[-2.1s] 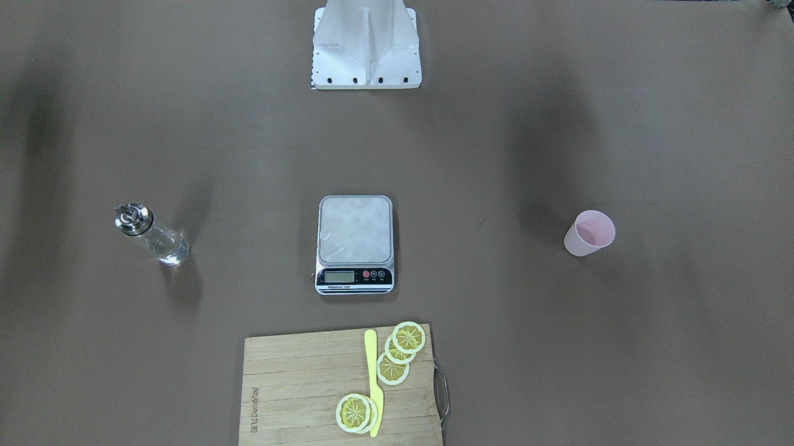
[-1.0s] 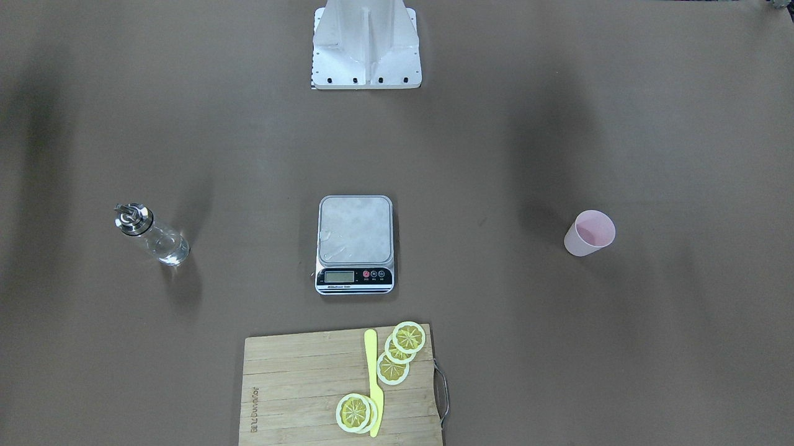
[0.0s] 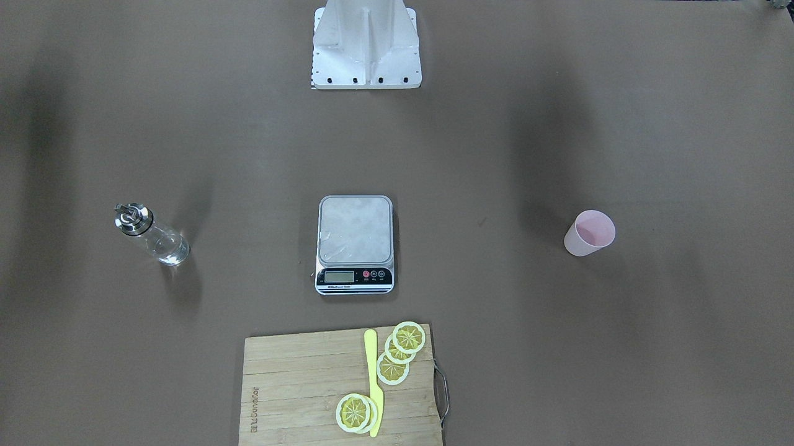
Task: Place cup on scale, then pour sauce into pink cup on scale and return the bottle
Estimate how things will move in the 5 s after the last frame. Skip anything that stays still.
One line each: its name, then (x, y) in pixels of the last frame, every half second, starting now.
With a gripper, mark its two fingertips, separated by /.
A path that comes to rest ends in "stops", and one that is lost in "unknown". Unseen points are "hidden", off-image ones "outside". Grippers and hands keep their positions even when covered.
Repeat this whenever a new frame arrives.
robot's left gripper: outside outside outside outside (788, 148)/(746, 154) (711, 161)/(666, 169) (657, 199)/(613, 209) (648, 225)/(606, 234) (634, 223)/(594, 231) (620, 224)/(593, 229) (608, 224)/(594, 227)

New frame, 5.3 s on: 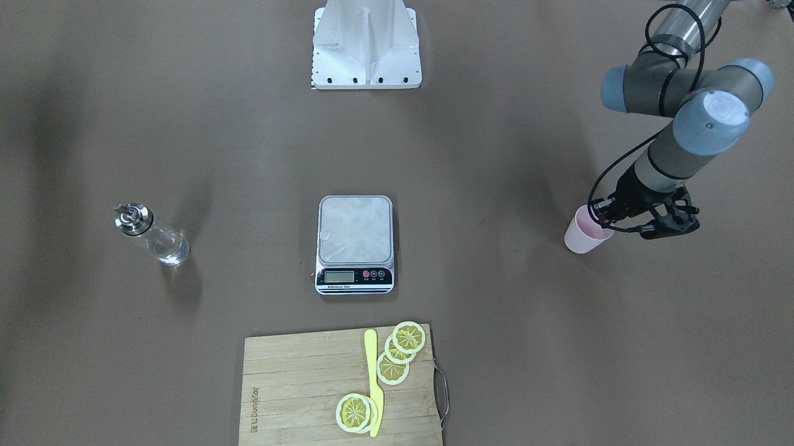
pink plastic cup: (588, 229) (585, 217) (518, 220) (445, 224) (380, 226) (357, 218) stops
robot's left gripper: (603, 223)/(601, 224) (601, 212)/(599, 213) (562, 209)/(560, 210) (472, 209)/(470, 210) (392, 214)/(391, 215) (371, 203)/(370, 204) (368, 203)/(367, 204) (374, 204)/(364, 210) (395, 189)/(358, 208) (433, 161)/(393, 180) (447, 159)/(407, 178)
robot's right gripper: outside outside outside outside outside outside outside outside outside outside (29, 116)/outside

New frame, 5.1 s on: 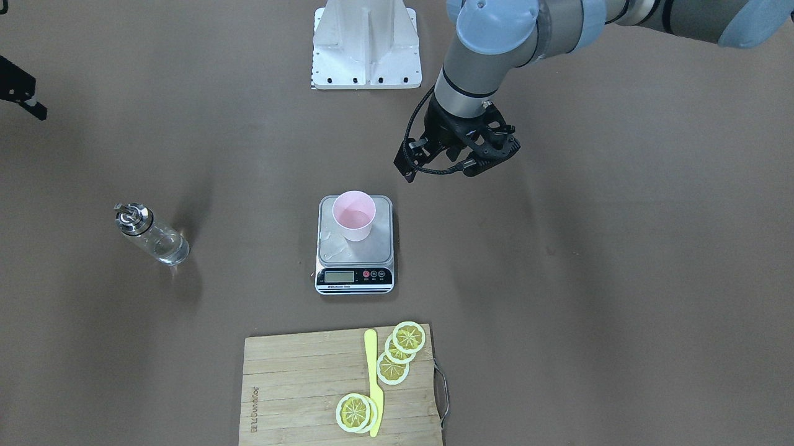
robot's right gripper: (43, 113)/outside (140, 125)/(86, 135) (161, 143)/(110, 151) (173, 170)/(122, 180) (168, 197)/(120, 207) (171, 216)/(123, 226) (181, 228)/(133, 237) (186, 235)/(137, 244) (185, 239)/(137, 247) (180, 243)/(134, 251) (177, 248)/(142, 254)

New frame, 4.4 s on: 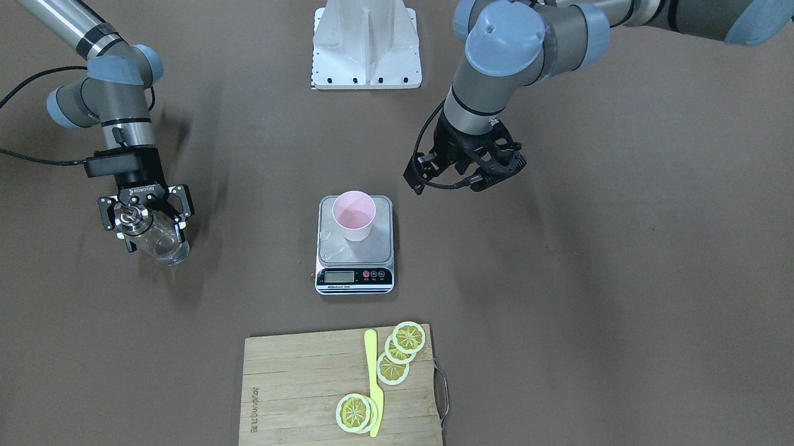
clear glass bottle with metal spout: (155, 235) (155, 237) (166, 235) (180, 231) (198, 218) (205, 215) (211, 213) (219, 212) (233, 218) (246, 224) (256, 222)
robot's left gripper: (457, 172)/(418, 190) (457, 172)/(418, 190) (457, 172)/(417, 190) (455, 173)/(416, 190) (455, 173)/(415, 190) (471, 177)/(430, 193) (497, 178)/(456, 192) (502, 179)/(461, 193) (511, 182)/(470, 197) (520, 184)/(479, 198) (521, 185)/(479, 198)
robot's right gripper: (180, 243)/(134, 250) (177, 247)/(142, 253) (181, 255)/(143, 262) (213, 245)/(168, 251) (227, 235)/(180, 241) (231, 234)/(186, 241) (229, 235)/(188, 237) (226, 228)/(193, 226) (224, 229)/(200, 225) (246, 239)/(229, 234) (253, 241)/(239, 234)

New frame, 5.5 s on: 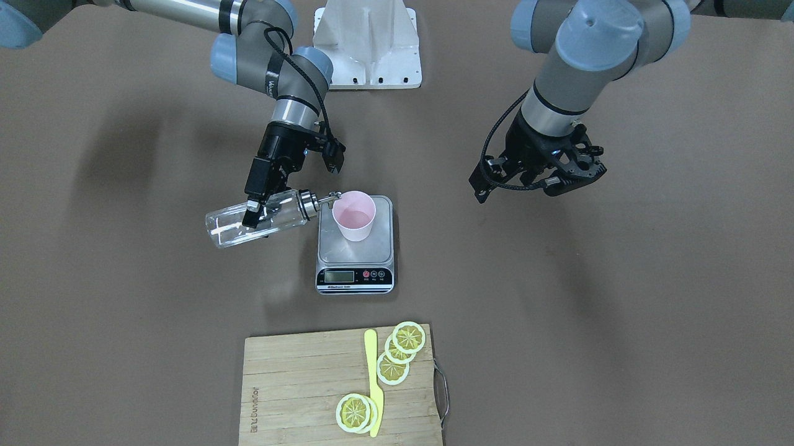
clear glass bottle with metal spout: (264, 218) (262, 217) (261, 215) (260, 213) (263, 208) (267, 202) (264, 199) (242, 200) (208, 207) (166, 217) (145, 226)
robot's right gripper: (259, 236)/(248, 227) (257, 234)/(250, 224) (253, 233)/(249, 222) (248, 232)/(247, 221) (252, 232)/(247, 220) (263, 232)/(246, 220) (276, 217)/(245, 207) (260, 222)/(220, 217) (217, 227)/(176, 227) (180, 236)/(140, 238) (152, 249)/(113, 250)

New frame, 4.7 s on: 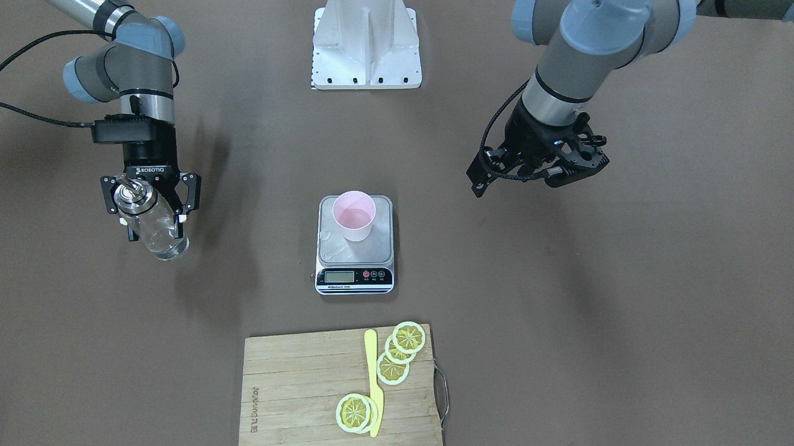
clear glass bottle with metal spout: (153, 221) (142, 229) (132, 237) (124, 243) (123, 245) (123, 247) stops
robot's right gripper: (175, 238)/(135, 240) (143, 254)/(105, 255) (140, 260)/(102, 260) (147, 258)/(110, 260) (145, 260)/(108, 262) (143, 261)/(106, 263) (142, 263)/(105, 265) (143, 263)/(104, 265) (149, 256)/(96, 259) (133, 234)/(81, 237) (128, 193)/(77, 197)

